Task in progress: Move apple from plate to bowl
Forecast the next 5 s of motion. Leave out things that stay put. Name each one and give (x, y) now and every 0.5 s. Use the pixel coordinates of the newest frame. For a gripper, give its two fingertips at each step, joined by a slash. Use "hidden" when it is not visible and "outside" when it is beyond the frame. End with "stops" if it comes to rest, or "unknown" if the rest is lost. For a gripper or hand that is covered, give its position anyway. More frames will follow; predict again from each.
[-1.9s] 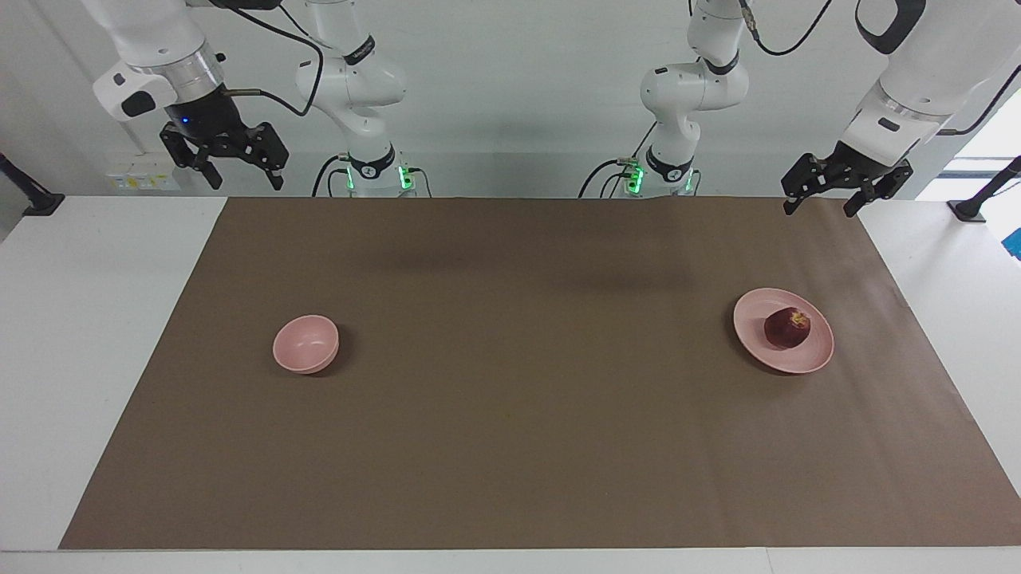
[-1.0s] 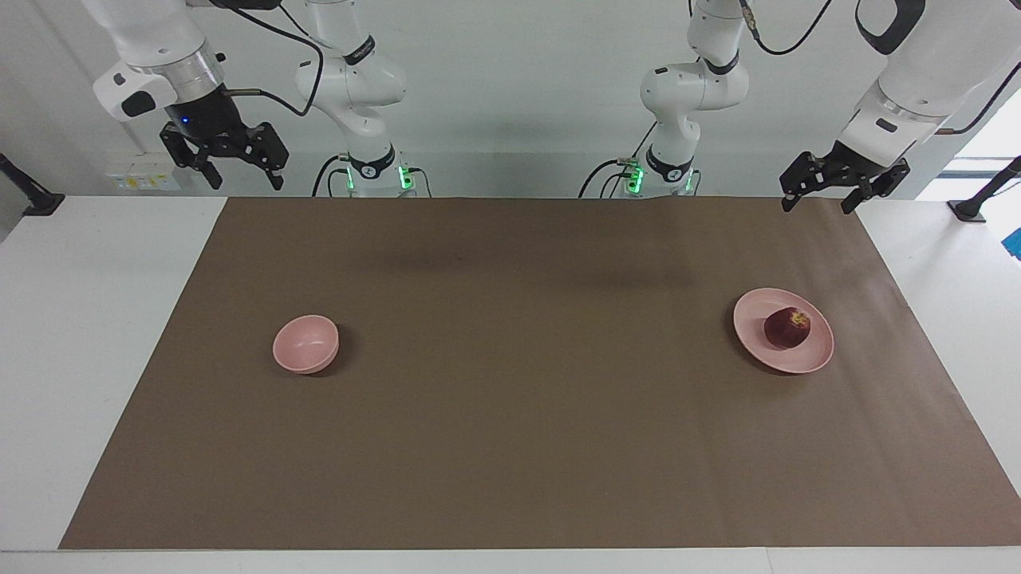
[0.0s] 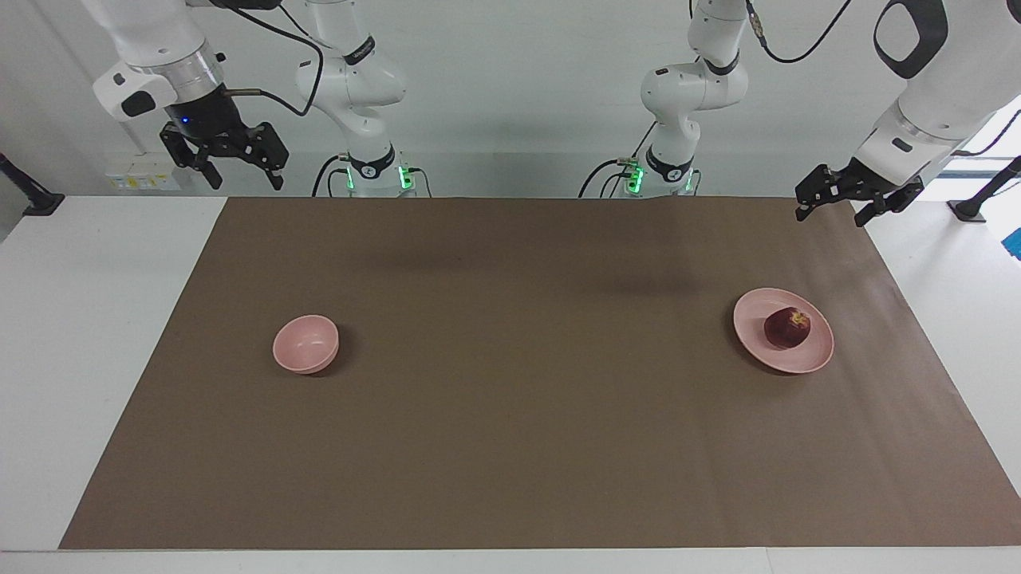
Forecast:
red apple: (786, 328) (786, 328) (786, 328) (786, 328) (786, 328) (786, 328) (790, 333) (770, 346) (710, 350) (670, 342) (631, 321)
robot's left gripper: (802, 218)/(857, 223) (804, 248)/(857, 259) (788, 278)/(837, 290) (785, 309)/(831, 321) (775, 325)/(819, 337) (767, 329)/(804, 339) (771, 334)/(807, 344) (749, 354)/(787, 356) (687, 357)/(722, 351) (650, 352)/(677, 343) (614, 334)/(636, 318)

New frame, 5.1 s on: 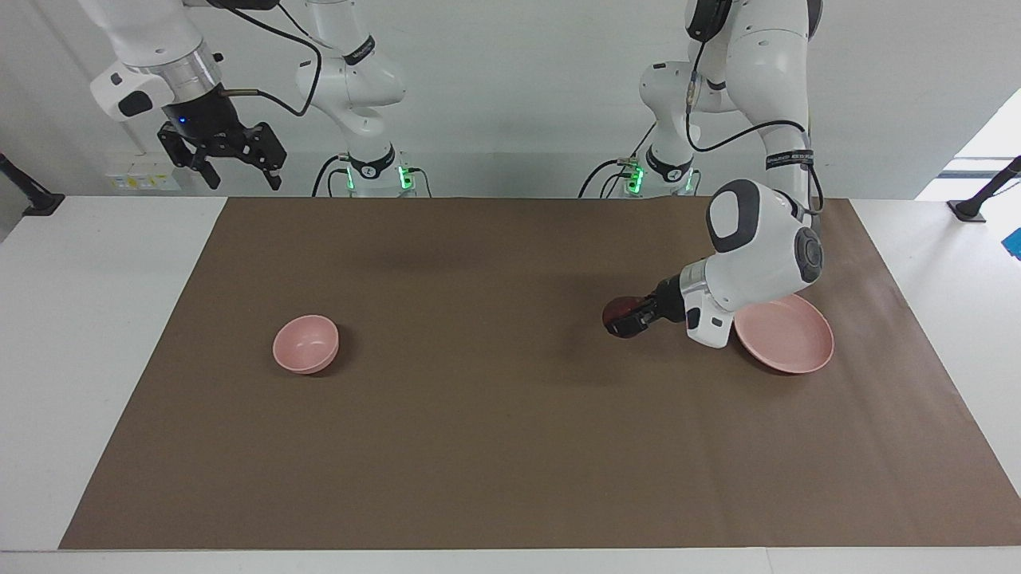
red apple: (625, 317) (579, 281) (523, 243) (486, 207) (453, 185) (417, 180) (387, 167) (372, 159) (362, 154) (357, 150) (354, 148)
robot's left gripper: (609, 330)/(630, 313) (564, 294)/(582, 275) (507, 254)/(525, 232) (469, 217)/(489, 196) (436, 195)/(458, 176) (396, 190)/(415, 169) (366, 177)/(384, 156) (354, 167)/(372, 147) (344, 161)/(362, 142) (339, 154)/(358, 136) (337, 151)/(356, 133)
robot's right gripper: (218, 184)/(275, 186) (218, 184)/(275, 186) (241, 186)/(297, 184) (331, 216)/(371, 198) (368, 212)/(386, 185) (369, 192)/(378, 164) (372, 190)/(381, 160) (375, 184)/(384, 154) (375, 179)/(383, 149) (371, 174)/(378, 143) (367, 170)/(373, 139)

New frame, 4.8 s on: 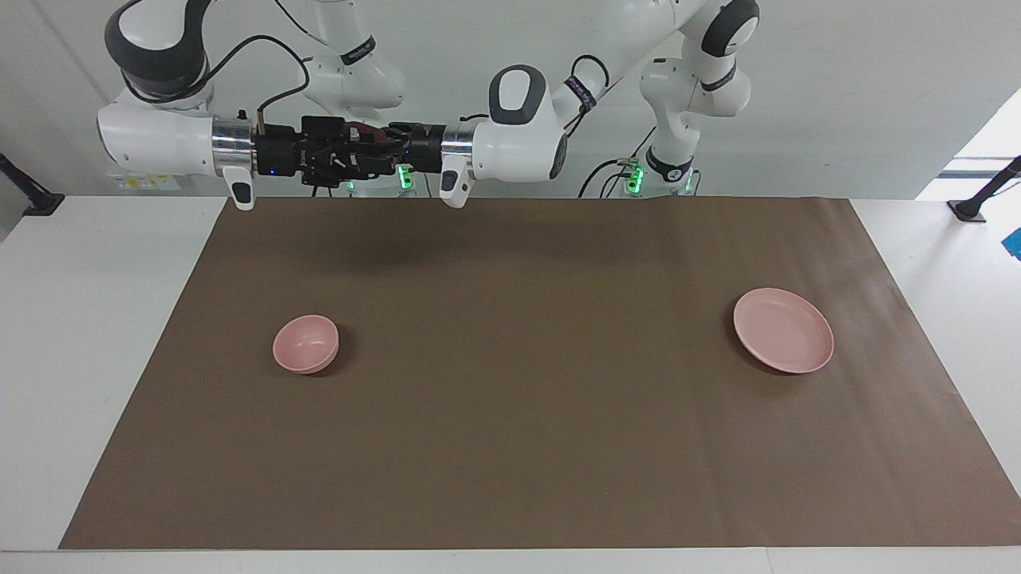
red apple: (354, 148) (354, 147) (353, 146) (353, 145) (353, 144) (351, 149) (332, 177) (310, 223) (299, 278) (295, 327) (301, 337)
robot's left gripper: (337, 152)/(357, 134) (337, 151)/(356, 133) (336, 149)/(355, 132) (335, 148)/(355, 130) (335, 147)/(354, 130) (340, 160)/(364, 139) (382, 215)/(400, 190) (435, 257)/(456, 235) (517, 271)/(544, 251) (602, 276)/(632, 253) (674, 269)/(710, 253)
robot's right gripper: (369, 173)/(376, 142) (365, 167)/(372, 137) (361, 158)/(366, 129) (360, 156)/(366, 130) (360, 156)/(366, 130) (353, 161)/(363, 136) (331, 179)/(346, 159) (296, 230)/(327, 216) (277, 286)/(320, 273) (270, 338)/(315, 322) (276, 348)/(318, 331)

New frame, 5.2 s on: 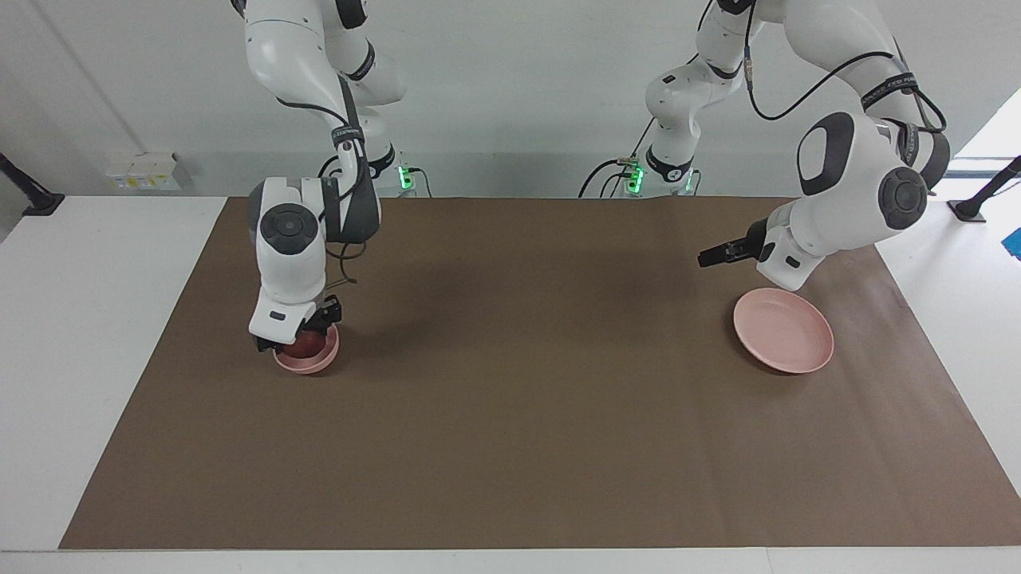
robot's left gripper: (704, 263)/(744, 253) (742, 255)/(784, 245) (754, 270)/(797, 259) (761, 273)/(804, 262) (759, 279)/(803, 269) (761, 284)/(810, 279) (773, 257)/(828, 255) (799, 215)/(857, 215) (801, 213)/(857, 212) stops
robot's right gripper: (277, 349)/(319, 333) (278, 352)/(319, 337) (279, 352)/(320, 338) (277, 352)/(322, 338) (276, 351)/(323, 338) (275, 339)/(326, 329) (241, 267)/(299, 264) (201, 186)/(262, 188) (213, 179)/(273, 183) (226, 175)/(284, 177) (232, 174)/(289, 175)

